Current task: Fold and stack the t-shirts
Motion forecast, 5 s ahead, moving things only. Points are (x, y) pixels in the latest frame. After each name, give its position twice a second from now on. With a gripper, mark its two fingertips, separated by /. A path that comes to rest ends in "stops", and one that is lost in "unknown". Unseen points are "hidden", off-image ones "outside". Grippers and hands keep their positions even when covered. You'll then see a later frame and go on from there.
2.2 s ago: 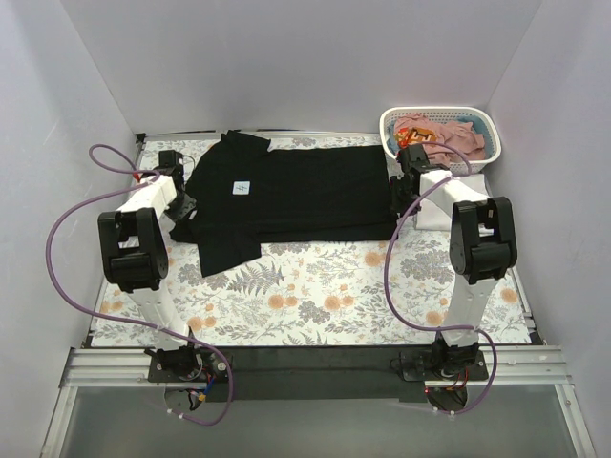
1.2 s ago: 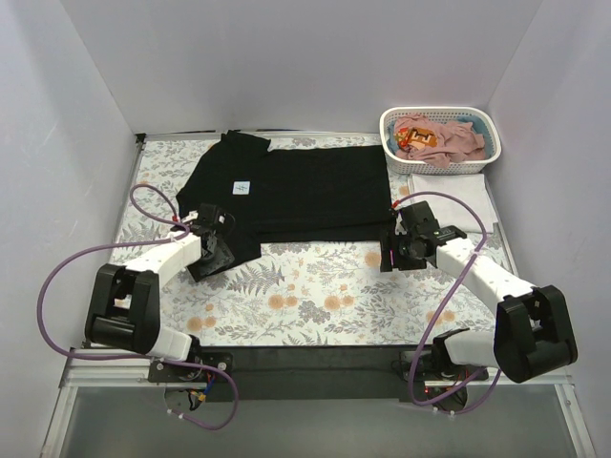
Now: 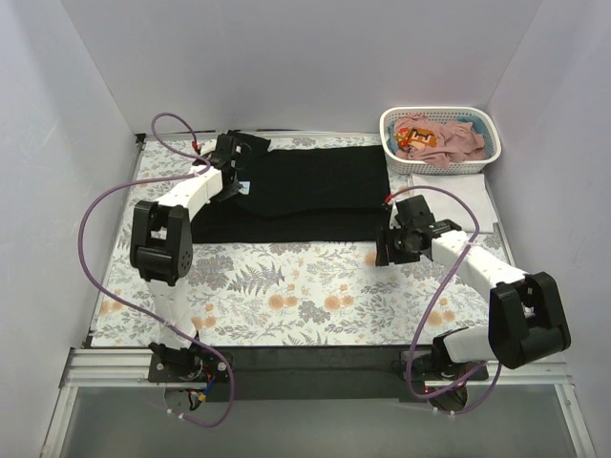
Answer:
black t-shirt: (285, 194) (285, 194) (285, 194) (285, 194) (285, 194) (286, 194) (288, 196) (290, 202) (296, 222) (301, 233) (301, 233)
robot's left gripper: (225, 196)/(227, 195) (221, 196)/(226, 193) (209, 195)/(226, 185) (186, 234)/(196, 225) (176, 240)/(183, 230) (165, 237)/(174, 223) (172, 223)/(183, 209) (198, 234)/(209, 224) (186, 277)/(198, 264) (210, 259)/(224, 233) (238, 245)/(249, 217)
robot's right gripper: (377, 263)/(394, 261) (367, 231)/(384, 229) (367, 230)/(383, 228) (371, 231)/(382, 233) (375, 231)/(385, 234) (375, 231)/(385, 234) (375, 236)/(386, 238) (362, 236)/(374, 236) (372, 269)/(385, 269) (364, 273)/(381, 271) (360, 267)/(382, 264)

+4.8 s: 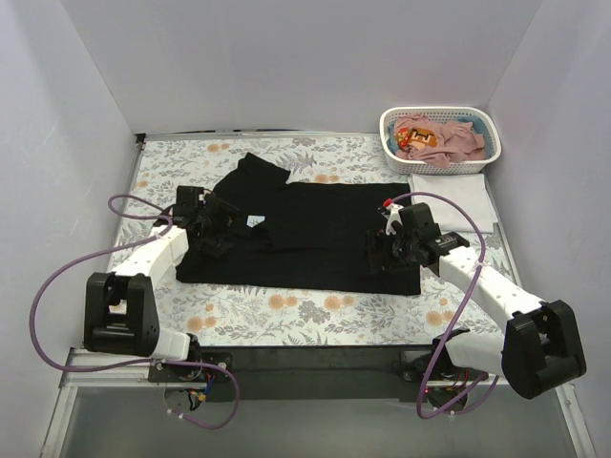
robot's left gripper: (232, 244)/(244, 217) (241, 243)/(251, 218) (243, 237)/(252, 214) (246, 232)/(255, 212) (256, 210)/(267, 191) (236, 198)/(253, 181) (205, 242)/(227, 228) (196, 245)/(218, 230) (210, 236)/(231, 222) (223, 233)/(239, 224) (213, 254)/(228, 244)
robot's right gripper: (360, 269)/(382, 266) (360, 268)/(382, 264) (360, 268)/(382, 264) (360, 268)/(382, 264) (361, 269)/(382, 265) (336, 258)/(351, 256) (260, 230)/(270, 229) (255, 239)/(264, 243) (276, 227)/(283, 231) (323, 242)/(336, 242) (357, 268)/(371, 265)

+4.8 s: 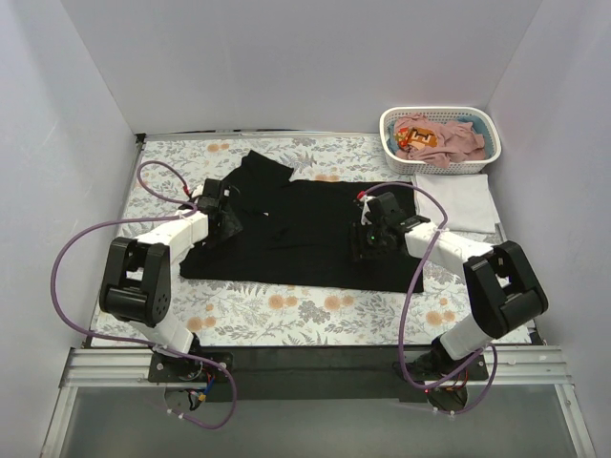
black t-shirt: (303, 230) (300, 244) (303, 255) (304, 258) (304, 258) (304, 258) (303, 257) (301, 255) stops
robot's left gripper: (220, 242)/(235, 233) (203, 277)/(218, 263) (186, 281)/(202, 261) (201, 222)/(219, 211) (208, 214)/(221, 207) (211, 212)/(222, 208) (213, 211)/(215, 211) (204, 212)/(206, 211) stops
robot's right gripper: (347, 258)/(361, 256) (357, 274)/(371, 271) (365, 295)/(381, 289) (359, 254)/(375, 248) (356, 263)/(372, 257) (356, 264)/(372, 258) (360, 256)/(376, 250) (385, 214)/(400, 210) (397, 196)/(407, 195) (393, 195)/(402, 195) (397, 195)/(397, 195)

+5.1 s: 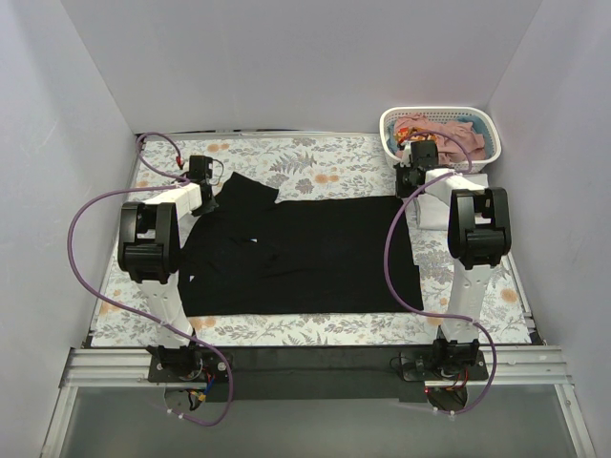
black t-shirt: (300, 253) (300, 252) (297, 257) (295, 262) (294, 265) (294, 268) stops
robot's left gripper: (201, 213)/(203, 212) (201, 212)/(203, 211) (192, 214)/(193, 213) (188, 220)/(190, 218) (187, 234)/(189, 233) (186, 239)/(188, 237) (178, 253)/(195, 237) (205, 209)/(225, 200) (218, 216)/(229, 212) (223, 218)/(225, 218) (218, 244)/(220, 243)
robot's right gripper: (397, 195)/(397, 195) (403, 188)/(403, 188) (409, 205)/(409, 205) (412, 216)/(412, 216) (413, 230)/(413, 230) (413, 233)/(413, 233) (406, 241)/(415, 243) (392, 229)/(407, 231) (378, 251)/(393, 250) (375, 253)/(389, 252) (375, 257)/(390, 255)

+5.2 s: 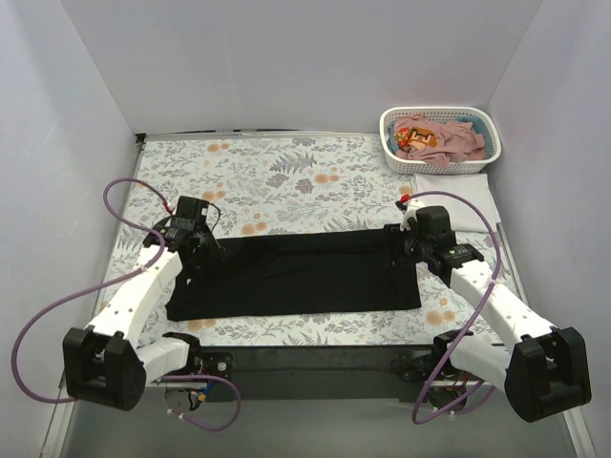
robot's left gripper: (217, 258)/(219, 257) (216, 295)/(225, 289) (206, 282)/(225, 266) (193, 274)/(203, 263) (190, 263)/(202, 250) (195, 247)/(210, 231) (200, 268)/(215, 252) (202, 275)/(217, 260) (202, 278)/(217, 263) stops
robot's right gripper: (375, 256)/(390, 254) (373, 256)/(387, 254) (345, 254)/(357, 250) (338, 255)/(348, 254) (355, 255)/(365, 255) (344, 257)/(354, 255) (298, 275)/(306, 271) (275, 281)/(281, 278) (272, 278)/(275, 277) (277, 275)/(277, 275) (281, 277)/(283, 276)

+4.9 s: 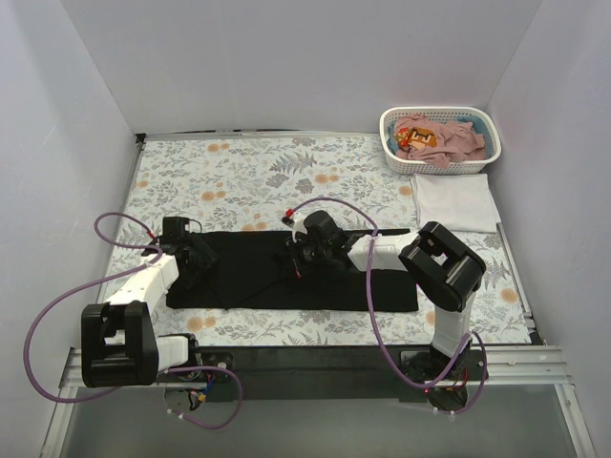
black t-shirt: (294, 271) (294, 270) (295, 265) (320, 269) (315, 266) (315, 266) (327, 236) (333, 223) stops
robot's left gripper: (200, 279)/(216, 264) (206, 262)/(221, 250) (215, 242)/(229, 232) (262, 192)/(284, 187) (208, 165)/(235, 149) (199, 262)/(227, 247) (206, 257)/(233, 243) (222, 261)/(251, 249) (255, 295)/(284, 285) (264, 303)/(293, 295) (267, 309)/(296, 302)
robot's right gripper: (280, 274)/(280, 274) (300, 269)/(307, 264) (333, 298)/(340, 293) (303, 314)/(309, 307) (283, 244)/(289, 239) (270, 218)/(278, 215) (307, 172)/(317, 172) (337, 187)/(350, 186) (379, 285)/(390, 285) (380, 298)/(387, 298) (382, 300)/(387, 300)

